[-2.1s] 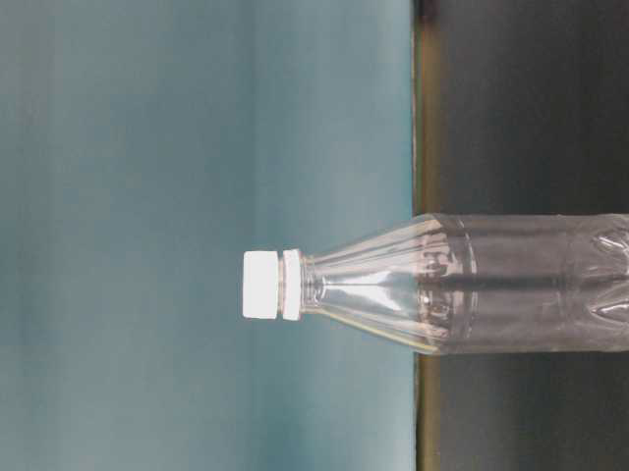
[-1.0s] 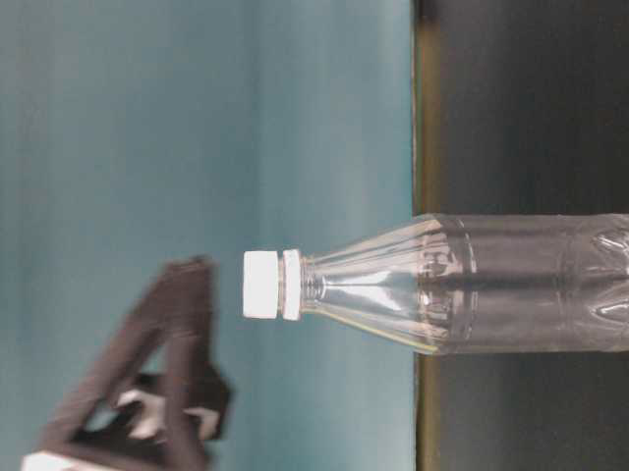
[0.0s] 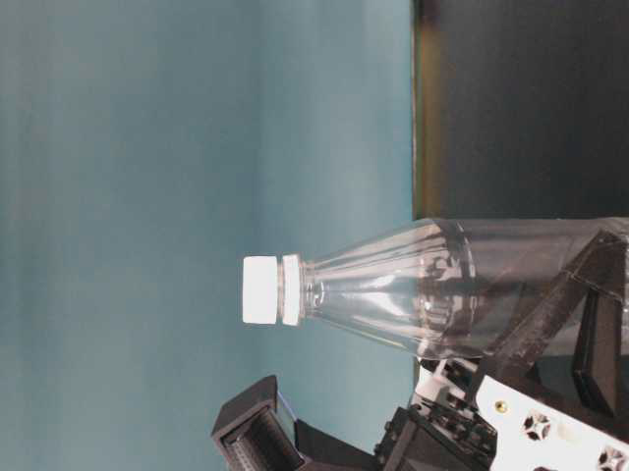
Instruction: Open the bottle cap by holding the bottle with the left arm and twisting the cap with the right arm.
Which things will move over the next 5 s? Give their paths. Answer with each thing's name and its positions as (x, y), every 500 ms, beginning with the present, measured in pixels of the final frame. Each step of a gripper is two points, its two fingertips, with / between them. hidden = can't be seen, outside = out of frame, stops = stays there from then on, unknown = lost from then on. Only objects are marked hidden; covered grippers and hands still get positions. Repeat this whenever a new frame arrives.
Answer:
left gripper: outside outside outside outside (240, 328)/(275, 242) (245, 306)/(267, 261) (250, 284)/(258, 280) (256, 268)/(254, 299) (260, 264)/(256, 306) (250, 263)/(244, 312) (179, 278)/(193, 290)
right gripper: (611, 234)/(536, 255) (612, 234)/(549, 251) (612, 234)/(552, 251) stops

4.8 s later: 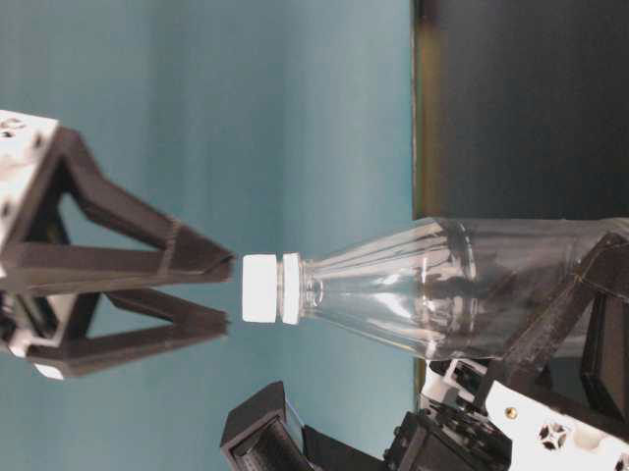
left gripper: (234, 264)/(227, 323) (103, 296)/(146, 244) (217, 336)/(232, 250) (255, 316)/(260, 251) (265, 302)/(264, 266) (268, 293)/(265, 291) (274, 271)/(265, 307) (281, 257)/(268, 311) (281, 252)/(269, 306) (235, 236)/(223, 298) (111, 196)/(112, 264)

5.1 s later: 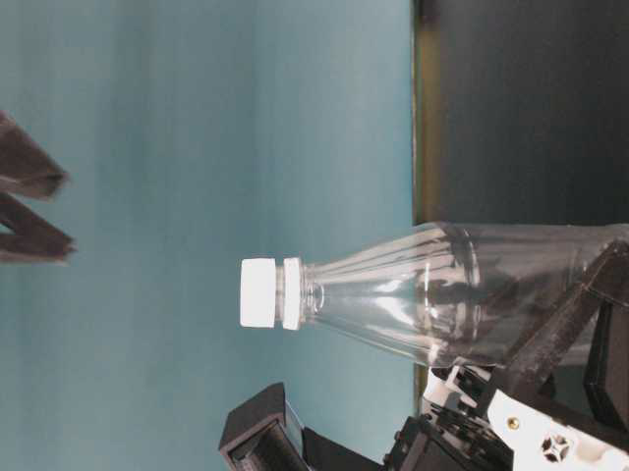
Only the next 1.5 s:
clear plastic bottle: (477, 295) (476, 305) (476, 321) (475, 321)
white bottle cap: (258, 292) (259, 308) (257, 325) (256, 319)
left gripper: (67, 183)/(74, 250) (20, 154)/(0, 221) outside outside
right gripper: (623, 241)/(561, 258) (627, 257)/(568, 270) (627, 272)/(567, 286) (627, 275)/(569, 286)

